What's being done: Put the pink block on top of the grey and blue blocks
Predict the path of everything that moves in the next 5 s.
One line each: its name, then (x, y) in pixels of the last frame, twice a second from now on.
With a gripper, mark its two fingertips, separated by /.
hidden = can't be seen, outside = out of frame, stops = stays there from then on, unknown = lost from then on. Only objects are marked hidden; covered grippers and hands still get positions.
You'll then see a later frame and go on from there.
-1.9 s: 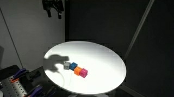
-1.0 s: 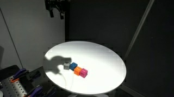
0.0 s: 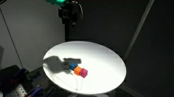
gripper: (72, 28)/(64, 24) (77, 35)/(69, 32) (84, 41)/(77, 37) (89, 47)/(82, 43) (90, 53)/(83, 48) (90, 54)/(83, 49) (90, 55)/(83, 50) (90, 60)/(83, 54) (90, 63)/(85, 57) (89, 65)/(86, 59) (90, 66)/(87, 60)

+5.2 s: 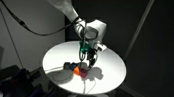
gripper: (89, 67)/(87, 60) (88, 69)/(87, 62) (88, 70)/(88, 63) (87, 71)/(88, 64) (87, 71)/(88, 64) (87, 72)/(88, 65) (86, 72)/(88, 66) (87, 73)/(89, 66) stops

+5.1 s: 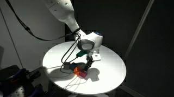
gripper: (86, 72)/(90, 67) (85, 73)/(89, 67) (84, 73)/(88, 68) (84, 74)/(88, 68) (84, 74)/(88, 68) (85, 72)/(89, 66) (84, 72)/(88, 66) (83, 72)/(87, 67) (83, 73)/(87, 67) (83, 74)/(87, 68) (82, 74)/(86, 68)

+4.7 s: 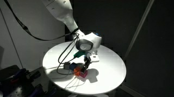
pink block: (83, 73) (83, 73) (83, 73) (83, 73) (83, 73) (83, 74) (84, 74) (84, 73) (85, 71) (85, 70) (85, 68)
gripper: (83, 74)/(87, 68) (82, 74)/(86, 69) (82, 75)/(86, 69) (82, 75)/(86, 69) (82, 75)/(86, 71) (83, 75)/(85, 71) (84, 75)/(86, 71) (86, 73)/(87, 69) (86, 71)/(86, 68) (87, 70)/(86, 67) (87, 68)/(85, 65)

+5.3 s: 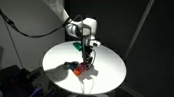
pink block: (84, 67) (83, 65) (82, 65) (82, 65) (83, 64) (84, 60) (83, 57) (80, 55) (76, 54) (73, 57) (71, 58)
gripper: (87, 67)/(84, 64) (86, 65)/(83, 62) (85, 65)/(83, 62) (85, 65)/(83, 62) (86, 64)/(83, 61) (87, 60)/(83, 57) (87, 56)/(82, 54) (83, 54)/(78, 52) (79, 54)/(75, 52) (76, 56)/(71, 54) (74, 58)/(69, 57)

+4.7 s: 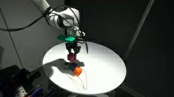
pink block: (72, 57) (71, 59) (71, 60) (71, 59) (71, 61) (71, 62) (71, 63) stops
gripper: (75, 57)/(71, 55) (74, 59)/(69, 57) (74, 59)/(69, 57) (75, 58)/(70, 57) (75, 60)/(70, 58) (74, 61)/(70, 60) (75, 61)/(69, 59) (76, 61)/(68, 58) (77, 58)/(69, 56) (75, 55)/(68, 53) (73, 54)/(65, 50)

